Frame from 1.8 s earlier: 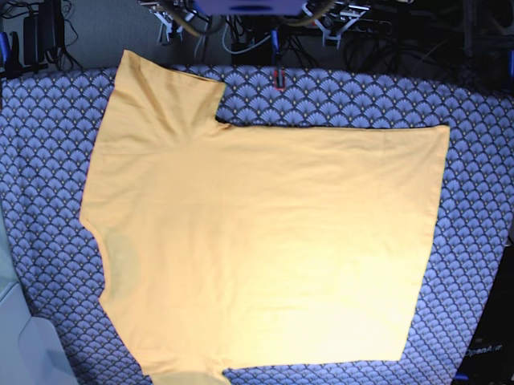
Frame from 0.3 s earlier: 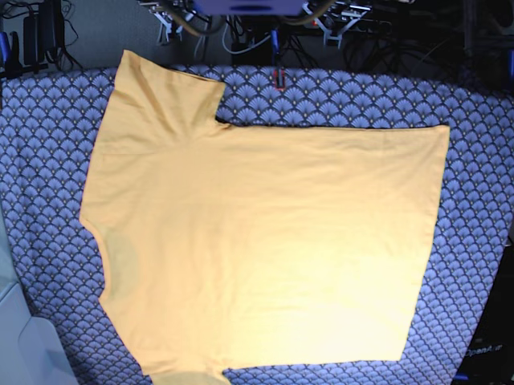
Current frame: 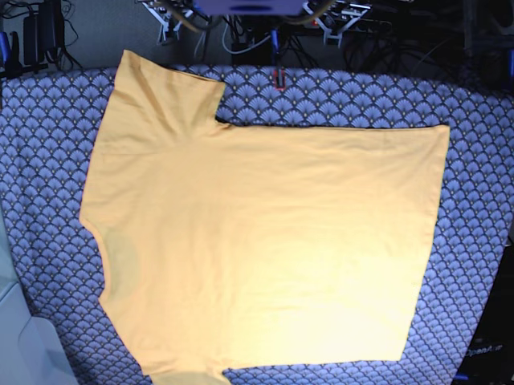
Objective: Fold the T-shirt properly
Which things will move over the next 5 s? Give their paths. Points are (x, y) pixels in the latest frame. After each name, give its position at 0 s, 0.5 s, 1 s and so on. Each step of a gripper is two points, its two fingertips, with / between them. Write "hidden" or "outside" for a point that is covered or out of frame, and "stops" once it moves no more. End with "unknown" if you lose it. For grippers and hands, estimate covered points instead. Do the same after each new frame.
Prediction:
robot's left gripper: (324, 10)/(324, 10) outside outside outside outside (448, 69)/(446, 69) (498, 109)/(485, 109) (498, 116)/(485, 116) (499, 115)/(485, 116) (499, 120)/(486, 121) (465, 130)/(442, 135)
robot's right gripper: (184, 3)/(183, 3) outside outside outside outside (129, 66)/(125, 67) (124, 116)/(113, 117) (110, 110)/(103, 108) (119, 105)/(112, 103) (142, 102)/(140, 102) (143, 100)/(142, 100)

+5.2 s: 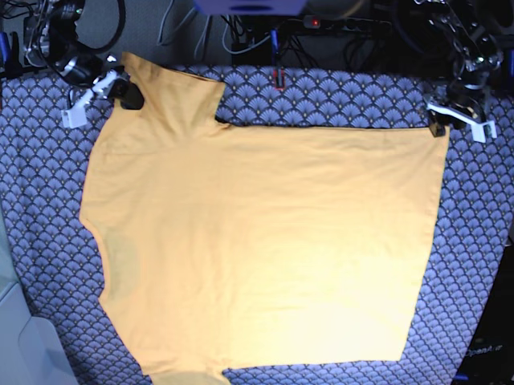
yellow T-shirt: (249, 234) (249, 233) (249, 233) (249, 240) (253, 269) (255, 278) stops
robot's left gripper: (454, 130)/(435, 135) (445, 138)/(435, 142) (437, 132)/(436, 132) (459, 171)/(458, 171) (460, 203)/(459, 204) (442, 251)/(441, 251) (437, 263)/(436, 264) (439, 268)/(438, 268) (437, 272)/(436, 273) (423, 275)/(422, 276) (444, 274)/(420, 281)
robot's right gripper: (142, 100)/(141, 100) (142, 100)/(141, 100) (137, 100)/(137, 100) (118, 141)/(117, 141) (113, 208)/(112, 208) (110, 244)/(109, 244) (122, 261)/(121, 261) (130, 278)/(129, 278) (144, 279)/(142, 280) (126, 276)/(123, 276) (112, 246)/(110, 247)

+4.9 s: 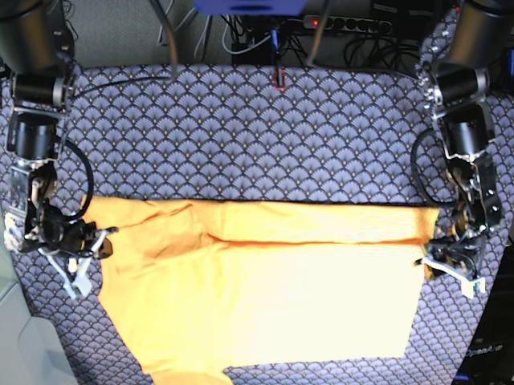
yellow T-shirt: (256, 280) (256, 280) (256, 280) (256, 280) (256, 280) (256, 280) (256, 280) (259, 273) (259, 243) (260, 218) (261, 197)
robot's left gripper: (440, 273)/(427, 278) (439, 243)/(416, 250) (428, 237)/(401, 245) (426, 233)/(399, 241) (428, 227)/(401, 237) (447, 213)/(422, 227) (423, 217)/(421, 218) (431, 206)/(430, 207) (445, 188)/(444, 188) (460, 134)/(459, 135) (455, 123)/(454, 123)
robot's right gripper: (112, 252)/(109, 252) (100, 223)/(98, 224) (101, 215)/(89, 217) (113, 212)/(99, 213) (114, 211)/(101, 212) (114, 211)/(101, 212) (113, 211)/(102, 212) (109, 204)/(108, 204) (99, 148)/(98, 148) (95, 121)/(94, 121) (98, 103)/(96, 104)

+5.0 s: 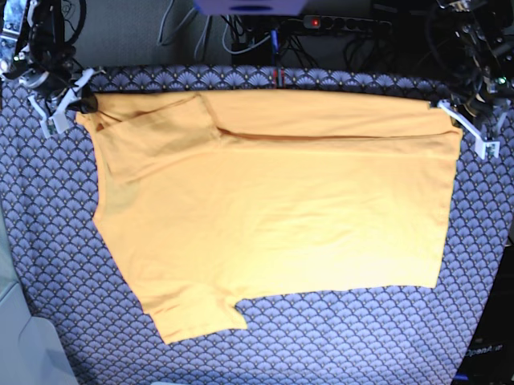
robot's left gripper: (455, 123)/(454, 123) (465, 119)/(441, 120) (488, 136)/(460, 138) (471, 234)/(443, 236) (423, 255)/(397, 254) (428, 235)/(402, 233) (441, 228)/(414, 225) (440, 218)/(413, 214) (445, 214)/(418, 212) (446, 218)/(419, 216) (448, 224)/(421, 223)
robot's right gripper: (98, 103)/(96, 104) (105, 100)/(87, 106) (42, 137)/(24, 140) (84, 254)/(65, 258) (132, 265)/(114, 268) (133, 277)/(115, 279) (139, 268)/(122, 268) (123, 273)/(105, 272) (129, 263)/(111, 262) (121, 260)/(120, 260) (116, 264)/(114, 264)

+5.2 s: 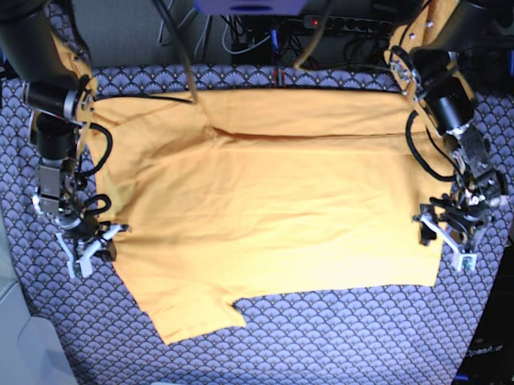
yellow T-shirt: (261, 197) (261, 197) (261, 197) (261, 197) (261, 197) (261, 196) (261, 191) (260, 184) (258, 167) (256, 148) (256, 144)
robot's left gripper: (448, 239)/(421, 238) (446, 275)/(421, 284) (453, 266)/(428, 276) (442, 254)/(418, 264) (441, 251)/(418, 260) (429, 253)/(428, 254) (446, 259)/(444, 259) (442, 240)/(441, 241) (445, 215)/(444, 214) (465, 166)/(464, 166) (456, 155)/(455, 155)
robot's right gripper: (116, 260)/(115, 260) (116, 252)/(115, 252) (116, 254)/(115, 254) (116, 252)/(116, 252) (114, 252)/(113, 252) (114, 252)/(113, 252) (115, 247)/(114, 247) (108, 236)/(107, 237) (87, 198)/(86, 199) (64, 166)/(63, 166) (61, 146)/(60, 147)

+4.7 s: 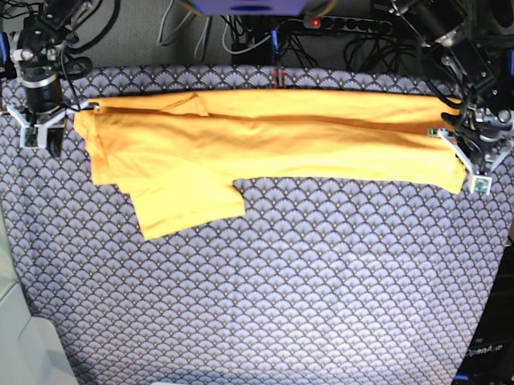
robot's left gripper: (463, 160)/(462, 160) (456, 149)/(454, 149) (484, 132)/(462, 132) (491, 113)/(470, 115) (501, 93)/(481, 97) (502, 92)/(482, 96) (501, 94)/(481, 98) (501, 94)/(480, 98) (501, 97)/(480, 101) (501, 100)/(481, 104) (500, 101)/(479, 106)
robot's right gripper: (60, 153)/(58, 153) (61, 147)/(60, 147) (44, 167)/(42, 167) (66, 224)/(50, 227) (138, 225)/(122, 228) (148, 235)/(132, 237) (146, 233)/(130, 236) (165, 231)/(149, 234) (165, 228)/(150, 230) (149, 225)/(148, 225) (146, 230)/(145, 230)

